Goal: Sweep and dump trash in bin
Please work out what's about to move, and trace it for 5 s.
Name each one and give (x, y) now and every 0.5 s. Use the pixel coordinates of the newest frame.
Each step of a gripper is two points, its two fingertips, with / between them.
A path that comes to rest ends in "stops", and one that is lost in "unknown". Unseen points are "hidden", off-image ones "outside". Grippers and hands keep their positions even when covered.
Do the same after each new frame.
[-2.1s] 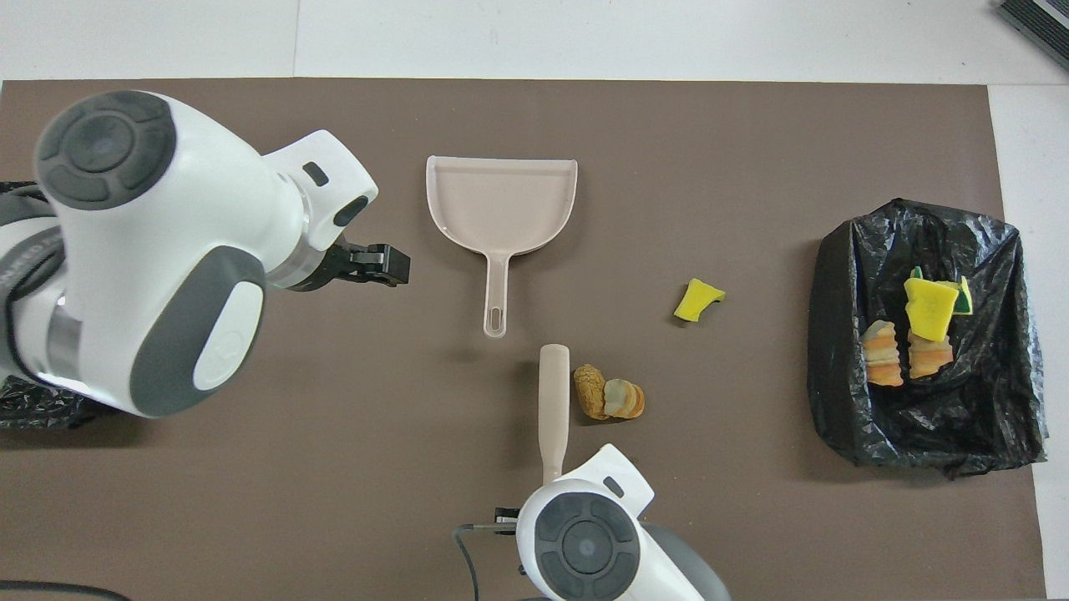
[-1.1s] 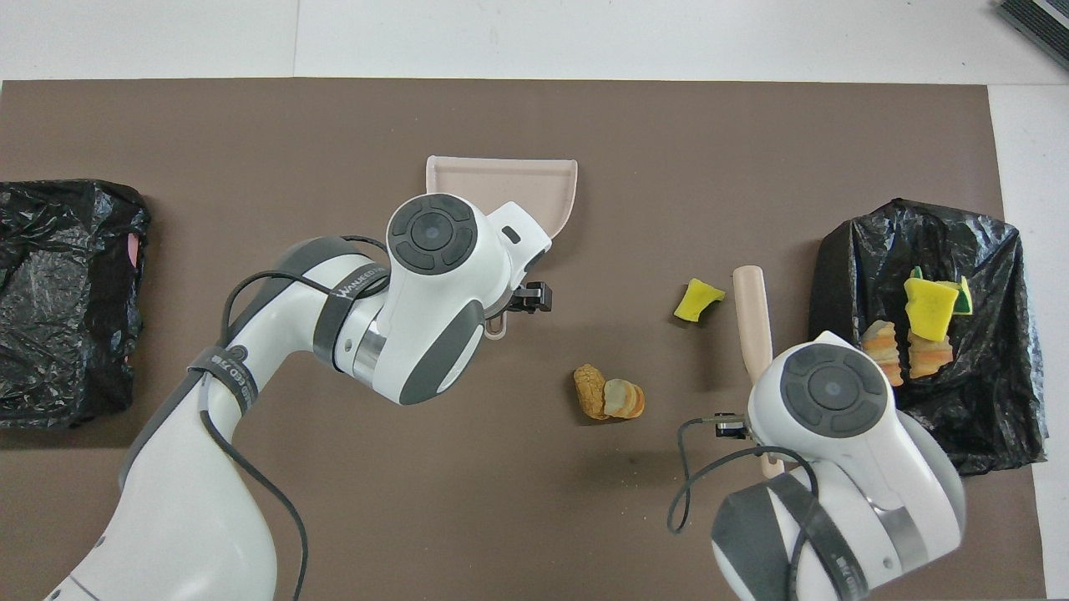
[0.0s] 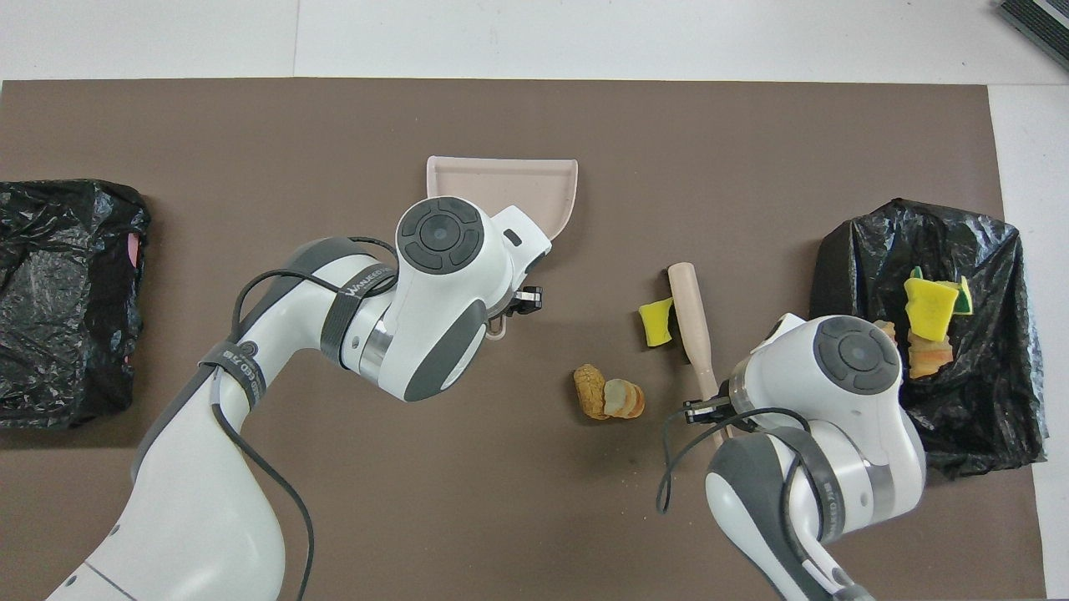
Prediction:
beige dustpan: (501, 220) (493, 224) (462, 230) (395, 311) (384, 348) (403, 381) (423, 401) (428, 400) (428, 397) (425, 393) (369, 337)
beige hand brush: (698, 354) (658, 363) (644, 362) (673, 371) (687, 390) (674, 408) (631, 409) (567, 411) (484, 441) (484, 436) (546, 426)
yellow sponge scrap: (656, 321) (617, 335) (604, 339) (603, 339) (603, 339) (603, 339) (582, 334) (521, 343) (428, 392) (424, 385) (363, 331)
brown nugget: (590, 392) (590, 392) (590, 392) (590, 392) (590, 392) (590, 392) (568, 395) (510, 414) (429, 442) (428, 439) (378, 389)
pale croissant piece: (623, 397) (623, 397) (623, 397) (623, 397) (623, 397) (622, 397) (599, 396) (534, 402) (451, 427) (442, 415) (381, 360)
robot's left gripper: (508, 308)/(486, 307) (471, 307)/(450, 305) (377, 326)/(358, 314) (272, 390)/(260, 371) (276, 422)/(268, 401) (294, 441)/(288, 419) (316, 446)/(311, 424) (320, 444)/(316, 423) (323, 439)/(319, 417) (316, 432)/(311, 411) (259, 401)/(250, 380)
robot's right gripper: (720, 413)/(703, 416) (665, 427)/(648, 431) (678, 424)/(661, 428) (699, 430)/(682, 432) (708, 466)/(691, 468) (692, 479)/(675, 482) (653, 471)/(635, 473) (593, 469)/(575, 473) (501, 511)/(483, 514) (518, 501)/(499, 505) (570, 501)/(549, 504)

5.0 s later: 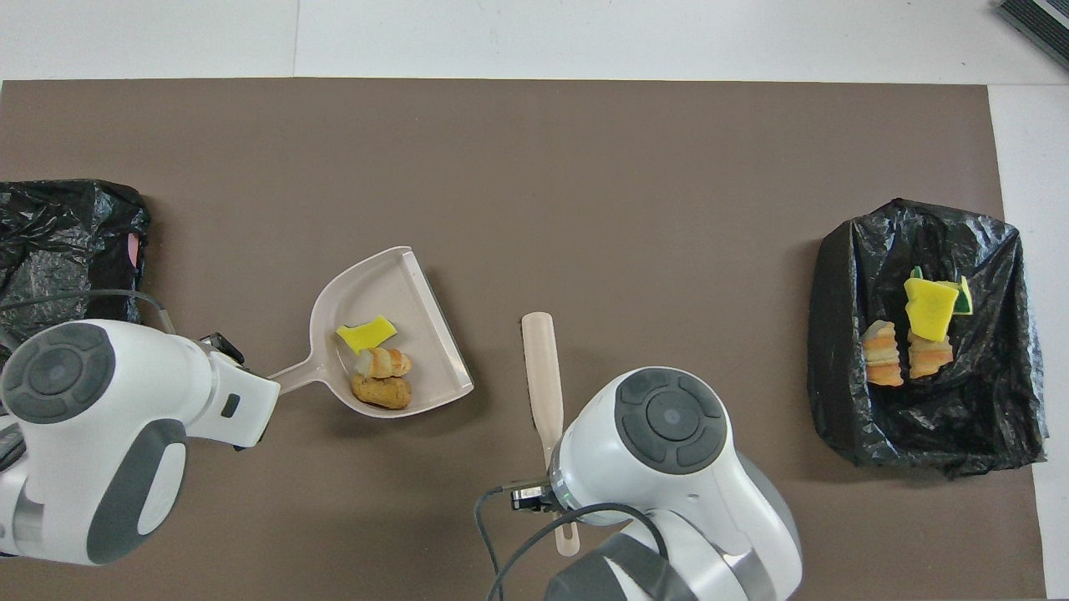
beige dustpan: (372, 339) (304, 300) (135, 279) (31, 277) (12, 311) (6, 360) hidden hidden hidden hidden (10, 309)
beige hand brush: (548, 424) (506, 463) (483, 488) (474, 498) stops
yellow sponge scrap: (366, 332) (296, 297) (122, 278) (23, 274) hidden hidden hidden hidden hidden hidden hidden
brown nugget: (381, 391) (319, 355) (153, 336) (47, 336) hidden hidden (20, 361) (60, 346) stops
pale croissant piece: (384, 362) (317, 325) (143, 306) (36, 304) hidden hidden (17, 294) stops
robot's left gripper: (263, 403)/(254, 382) (164, 383)/(152, 362) outside outside outside outside outside outside outside outside outside
robot's right gripper: (571, 499)/(550, 502) (510, 551)/(490, 553) (486, 576)/(468, 577) (506, 580)/(466, 583) (532, 556)/(462, 559) (612, 475)/(531, 490) (744, 368)/(662, 399) (867, 312)/(785, 345) (964, 289)/(877, 308) (1026, 299)/(935, 302) (1033, 318)/(941, 313)

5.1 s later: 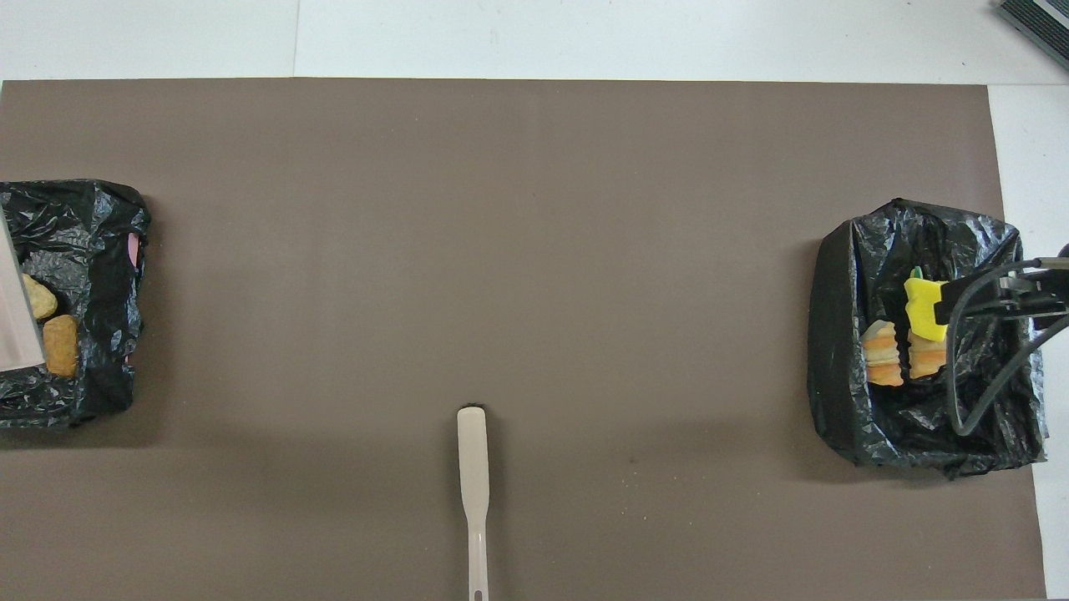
beige dustpan: (10, 309) (23, 279) (166, 224) (320, 210) (423, 217) (463, 220) (480, 226) (480, 237) stops
robot's left gripper: outside outside (107, 356)/(76, 346) (325, 332)/(298, 331) (458, 333)/(437, 330) (472, 322)/(451, 320) (484, 331)/(463, 330) (488, 332)/(467, 332) (497, 331)/(458, 331) (480, 304)/(419, 310) (384, 284)/(320, 290)
robot's right gripper: (1033, 317)/(941, 312) (1030, 298)/(939, 293) (1025, 297)/(934, 294) stops

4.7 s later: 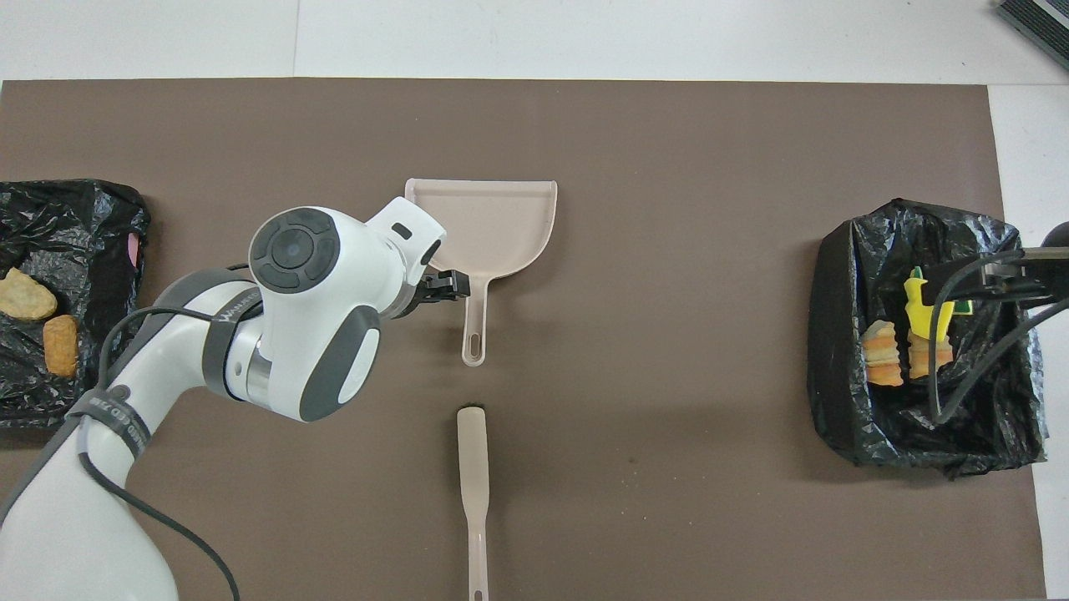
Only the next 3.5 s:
robot's left gripper: (452, 292)/(391, 300) (347, 276)/(281, 282) (238, 292)/(169, 291) (166, 288)/(89, 286) (70, 289)/outside (26, 299)/outside (30, 303)/outside (69, 301)/outside

